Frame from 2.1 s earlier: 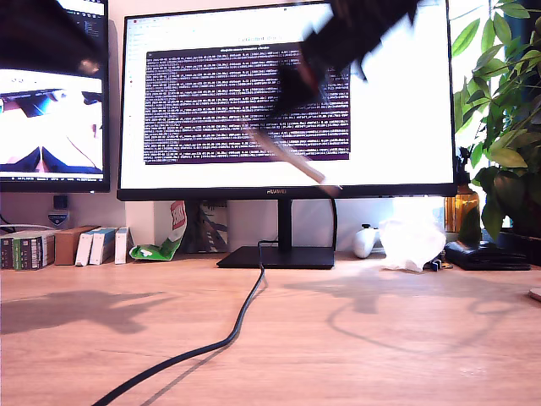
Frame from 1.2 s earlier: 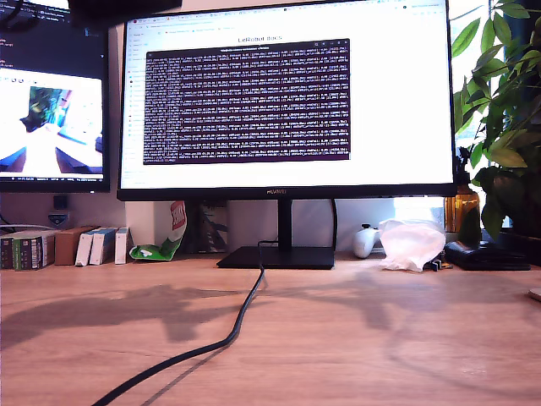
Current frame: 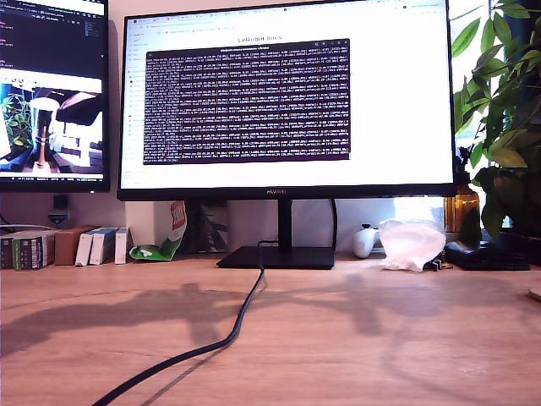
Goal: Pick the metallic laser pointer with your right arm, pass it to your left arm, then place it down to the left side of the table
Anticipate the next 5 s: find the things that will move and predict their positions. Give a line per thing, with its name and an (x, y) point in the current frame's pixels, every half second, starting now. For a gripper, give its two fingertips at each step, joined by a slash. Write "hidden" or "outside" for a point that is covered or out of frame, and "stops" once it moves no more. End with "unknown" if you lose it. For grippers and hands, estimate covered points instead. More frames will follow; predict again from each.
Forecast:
metallic laser pointer: hidden (190, 2) (119, 71) (64, 195) (41, 221) (21, 248) (14, 261) (15, 261) (19, 311) stops
left gripper: outside outside (139, 123)/(128, 121) (55, 237)/(46, 229) (3, 244)/(0, 235) outside outside outside outside outside (144, 146)/(147, 142)

